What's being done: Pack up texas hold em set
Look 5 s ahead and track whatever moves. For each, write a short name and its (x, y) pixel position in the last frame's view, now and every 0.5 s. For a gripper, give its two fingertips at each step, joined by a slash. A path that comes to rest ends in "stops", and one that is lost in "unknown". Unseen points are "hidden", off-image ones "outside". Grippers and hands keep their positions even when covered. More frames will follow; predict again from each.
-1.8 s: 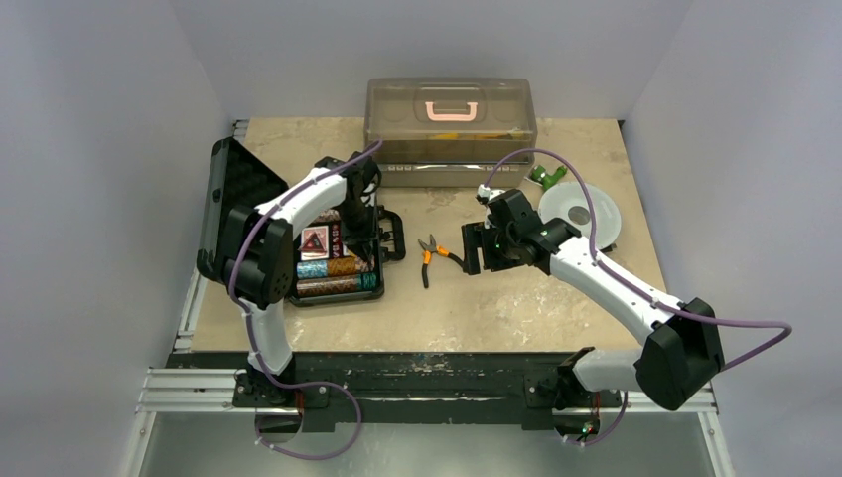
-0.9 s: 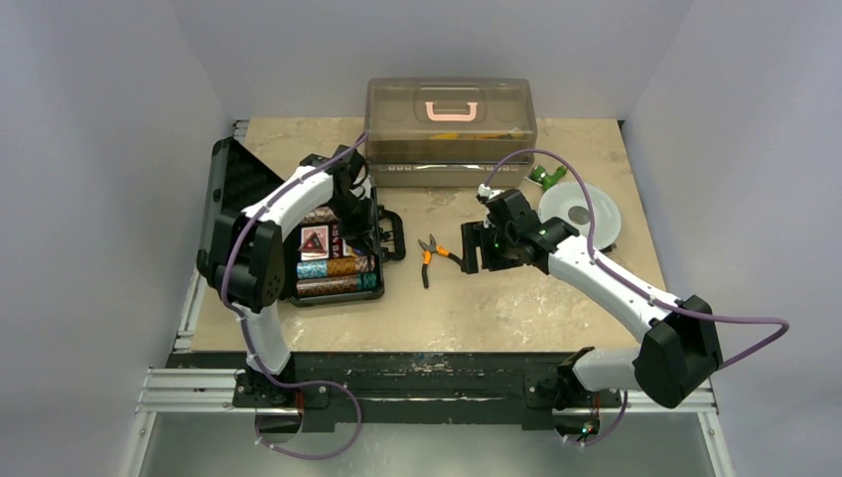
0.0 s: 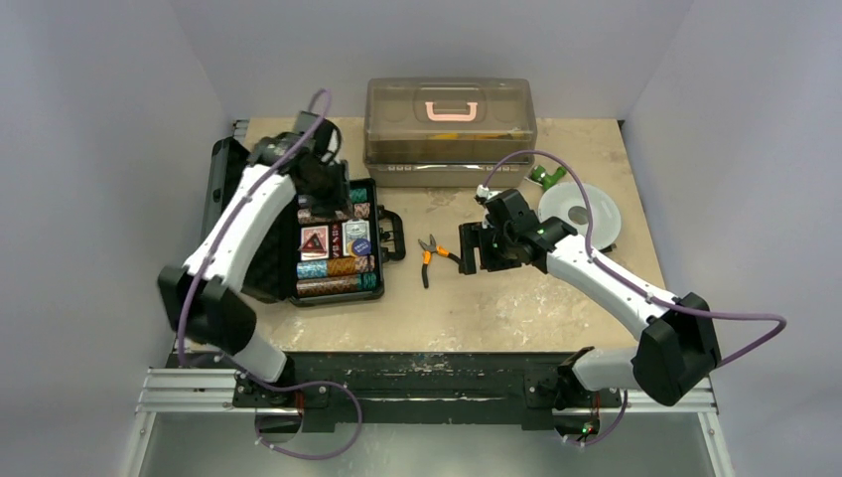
black poker set case: (297, 233) (297, 233) (297, 233) (302, 232) (314, 231) (326, 231) stops
robot's left gripper: (337, 218)/(349, 215) (179, 208)/(227, 197) (184, 232)/(228, 219) (211, 241)/(245, 228) (255, 245)/(282, 235) (274, 243)/(303, 235) (291, 247)/(327, 240) (328, 240)/(363, 228) (343, 225)/(371, 211) (318, 243)/(345, 228) (313, 264)/(339, 249)
robot's right gripper: (460, 269)/(487, 265) (454, 266)/(481, 262) (456, 271)/(483, 265) (455, 271)/(482, 265) (438, 262)/(464, 258) (443, 269)/(470, 265) (450, 277)/(477, 274) (452, 279)/(479, 276) (447, 277)/(474, 275) (398, 253)/(417, 255) (375, 283)/(383, 284)

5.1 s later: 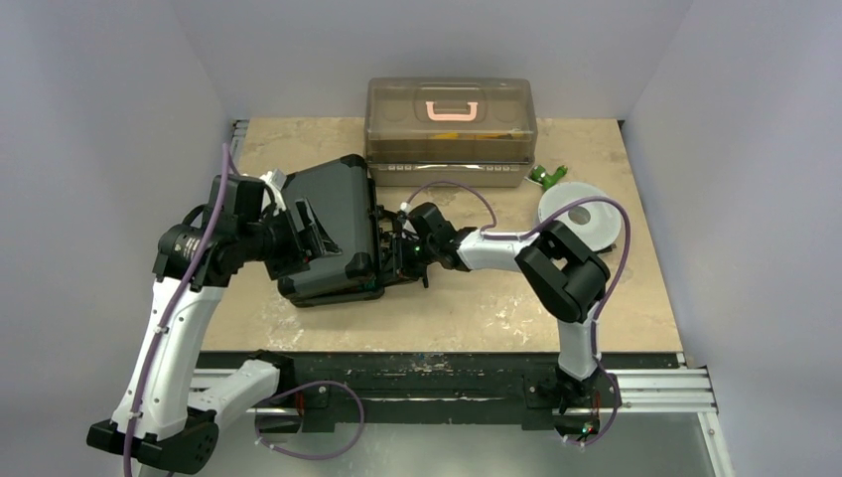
robot's left gripper: (312, 267)/(338, 252) (317, 266)/(343, 252) (323, 262)/(349, 249) (344, 244)/(349, 242) (347, 255)/(347, 255) (352, 263)/(352, 263) stops
robot's right gripper: (378, 285)/(381, 285) (365, 298)/(368, 298) (378, 310)/(390, 306) (406, 255)/(416, 257) (400, 243)/(404, 244) (398, 244)/(402, 244) (386, 241)/(389, 242) (373, 236)/(376, 238) (367, 233)/(369, 235) (374, 229)/(375, 231) (388, 226)/(388, 226)

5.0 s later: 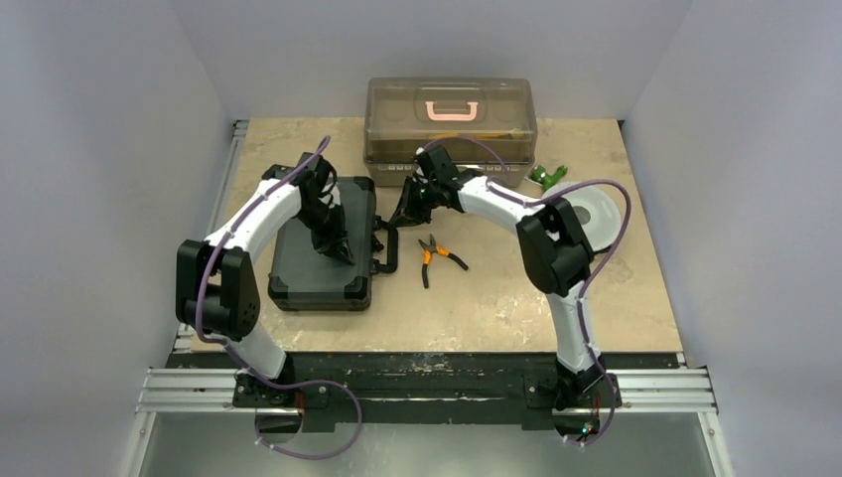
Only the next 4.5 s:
robot's left gripper: (353, 263)/(353, 263) (353, 263)/(353, 263) (353, 263)/(353, 263) (354, 263)/(354, 263) (360, 265)/(360, 265) (359, 265)/(359, 265) (354, 254)/(354, 254) (372, 253)/(375, 253) (276, 236)/(309, 236) (213, 245)/(249, 242)
robot's right gripper: (389, 226)/(389, 226) (385, 245)/(385, 245) (383, 248)/(383, 248) (380, 251)/(380, 251) (378, 252)/(378, 252) (378, 249)/(378, 249) (444, 218)/(444, 218) (516, 260)/(522, 260) (551, 240)/(594, 248) (604, 234)/(648, 248)

